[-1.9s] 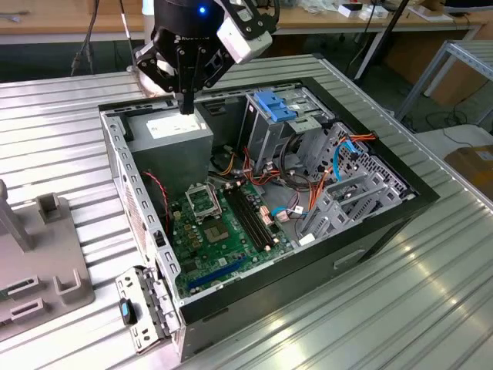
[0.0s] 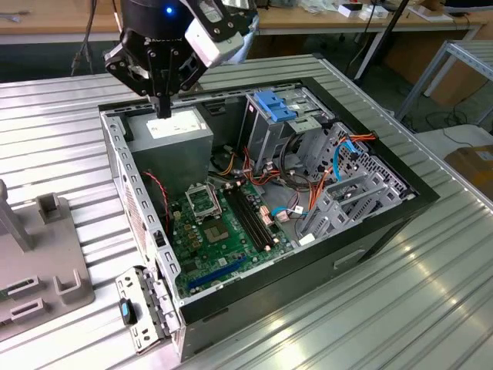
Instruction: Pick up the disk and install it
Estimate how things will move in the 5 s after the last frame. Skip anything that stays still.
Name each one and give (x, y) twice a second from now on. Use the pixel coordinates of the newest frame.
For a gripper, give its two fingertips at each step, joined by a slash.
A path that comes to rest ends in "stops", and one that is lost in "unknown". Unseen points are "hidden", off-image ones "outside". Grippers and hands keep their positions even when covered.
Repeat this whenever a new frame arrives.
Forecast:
gripper: (167, 114)/(166, 114) (158, 116)/(158, 116) (143, 118)/(143, 118) (130, 121)/(129, 121) (119, 123)/(118, 123) (102, 126)/(102, 126) (89, 128)/(88, 129) (77, 131)/(77, 131) (57, 134)/(56, 134) (37, 138)/(36, 138) (11, 143)/(11, 143)

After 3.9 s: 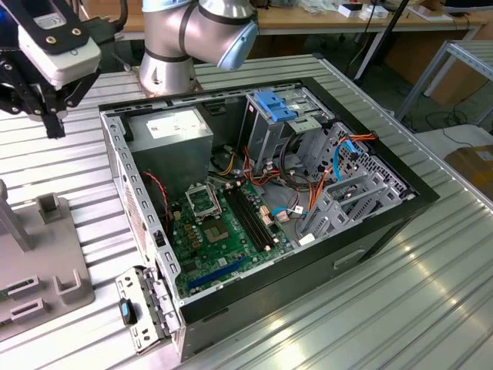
gripper: (60, 134)/(60, 134) (40, 138)/(39, 138) (16, 142)/(15, 142) outside outside outside outside outside outside outside outside

